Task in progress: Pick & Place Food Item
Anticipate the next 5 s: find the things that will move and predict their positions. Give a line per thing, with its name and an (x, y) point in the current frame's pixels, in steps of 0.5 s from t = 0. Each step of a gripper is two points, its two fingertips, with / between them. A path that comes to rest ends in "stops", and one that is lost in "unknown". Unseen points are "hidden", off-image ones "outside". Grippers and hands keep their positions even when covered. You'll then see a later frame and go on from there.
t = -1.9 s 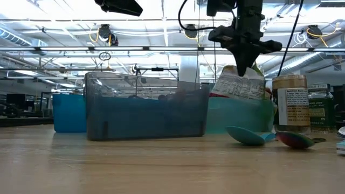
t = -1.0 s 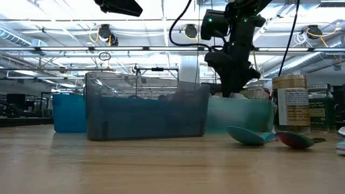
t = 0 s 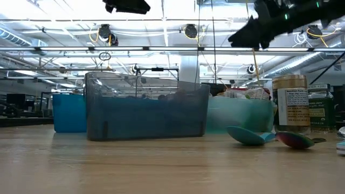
spice jar with white label: hidden hidden hidden hidden hidden hidden (229, 65) (221, 48) (220, 31) (219, 10) (213, 6)
robot's left gripper: (147, 13)/(150, 10) (140, 47)/(147, 43) (142, 62)/(150, 61) (143, 62)/(150, 61) (143, 62)/(150, 61) (142, 62)/(150, 61) (154, 53)/(161, 47) (189, 42)/(191, 27) (210, 32)/(213, 12) (213, 23)/outside (214, 19)/outside
robot's right gripper: (229, 40)/(231, 45) (242, 77)/(251, 78) (237, 95)/(247, 97) (236, 85)/(244, 87) (239, 95)/(248, 95) (240, 95)/(247, 95) (229, 51)/(234, 55) (223, 23)/(221, 30) (225, 4)/(220, 15) outside outside

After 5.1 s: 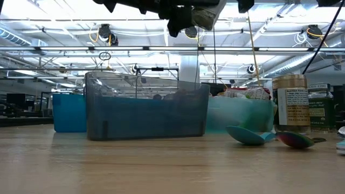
spice jar with white label: (212, 5) (205, 3) (200, 2) (202, 7) (210, 24) (205, 34) (200, 46) (199, 45) (201, 48) (202, 51) (182, 67)
robot's left gripper: (214, 17)/(216, 2) (211, 6)/outside (205, 5)/outside (204, 14)/(205, 1) (186, 26)/(191, 7) (196, 13)/(199, 0) (199, 22)/(201, 2) (202, 43)/(205, 26) (203, 37)/(205, 22) (202, 38)/(204, 27) (172, 14)/(176, 7)
robot's right gripper: outside outside/(231, 3) outside/(207, 8) outside/(196, 10) (209, 26)/(208, 36) (202, 31)/(200, 41) (196, 43)/(195, 52) (195, 42)/(194, 51) (196, 47)/(195, 55) (197, 48)/(196, 56) (213, 30)/(209, 51)

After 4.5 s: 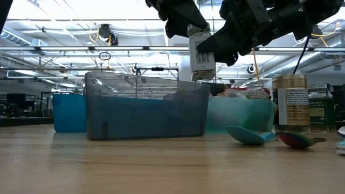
spice jar with white label: (202, 51) (182, 67) (162, 83) (146, 99) (147, 106) (149, 108) stops
robot's left gripper: (202, 38)/(204, 27) (172, 14)/(176, 7) (146, 66)/(152, 63) (147, 86)/(153, 85) (147, 89)/(152, 88) (149, 96)/(155, 95) (147, 90)/(155, 88) (138, 62)/(146, 56) (139, 67)/(146, 61) (145, 71)/(152, 67) (146, 69)/(152, 67)
robot's right gripper: (197, 48)/(196, 56) (213, 30)/(209, 51) (222, 15)/(215, 39) (222, 15)/(215, 39) (222, 15)/(215, 39) (222, 16)/(216, 39) (223, 16)/(216, 39) (224, 29)/(223, 47) (238, 28)/(241, 38) (226, 42)/(232, 47) (219, 44)/(228, 51)

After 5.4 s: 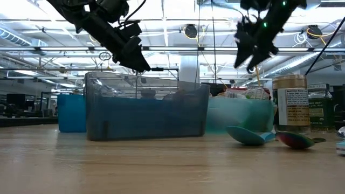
brown food packet: hidden hidden hidden hidden (200, 54) (196, 54) (194, 54) (185, 52) (154, 61) (129, 88) (128, 101)
robot's left gripper: (144, 71)/(151, 69) (144, 71)/(150, 69) (144, 71)/(151, 68) (153, 53)/(161, 47) (165, 36)/(171, 27) (186, 40)/(191, 29) (191, 38)/(194, 30) (191, 31)/(191, 31) (151, 35)/(151, 35) (126, 69)/(126, 69) (129, 82)/(129, 82)
robot's right gripper: (236, 68)/(247, 70) (244, 93)/(255, 94) (248, 93)/(248, 93) (230, 57)/(230, 57) (212, 47)/(212, 47) (203, 39)/(203, 39) (202, 40)/(202, 40) (203, 40)/(203, 40) (213, 36)/(213, 40) stops

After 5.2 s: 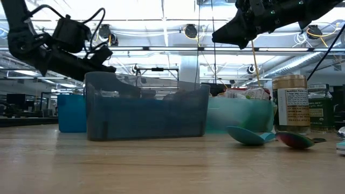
robot's left gripper: (130, 88)/(130, 88) (132, 93)/(132, 93) (130, 92)/(132, 93) (128, 91)/(134, 93) (129, 74)/(135, 74) (127, 49)/(131, 40) (134, 7)/outside (133, 1)/outside (131, 19)/(128, 9) (132, 33)/(131, 25) (132, 38)/(131, 30)
robot's right gripper: (213, 36)/(213, 40) (213, 37)/(213, 41) (214, 41)/(214, 44) (214, 44)/(215, 46) (217, 49)/(217, 52) (242, 42)/(242, 48) (251, 42)/(248, 48) (247, 25)/(241, 34) (235, 50)/(238, 56) (278, 83)/(290, 80) (288, 90)/(302, 87)

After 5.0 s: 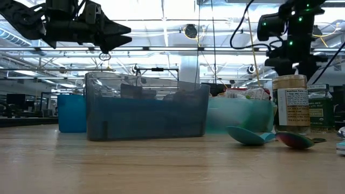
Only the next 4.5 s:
orange spice jar: hidden hidden hidden (228, 60) (207, 44) (201, 34) (198, 26) (195, 18) stops
robot's left gripper: (132, 38)/(131, 30) (132, 39)/(131, 29) (132, 37)/(131, 26) (144, 25)/(142, 11) (193, 33)/(193, 19) (203, 44)/(202, 28) (209, 31)/(210, 23) (199, 24)/(198, 16) (199, 33)/(199, 27) (200, 31)/(199, 24)
robot's right gripper: (288, 90)/(302, 87) (290, 105)/(303, 103) (273, 85)/(281, 84) (227, 53)/(229, 57) (211, 35)/(209, 42) (210, 18)/(207, 25) (214, 19)/(211, 26) (215, 17)/(216, 23) (190, 16)/(191, 29) (184, 14)/(185, 22)

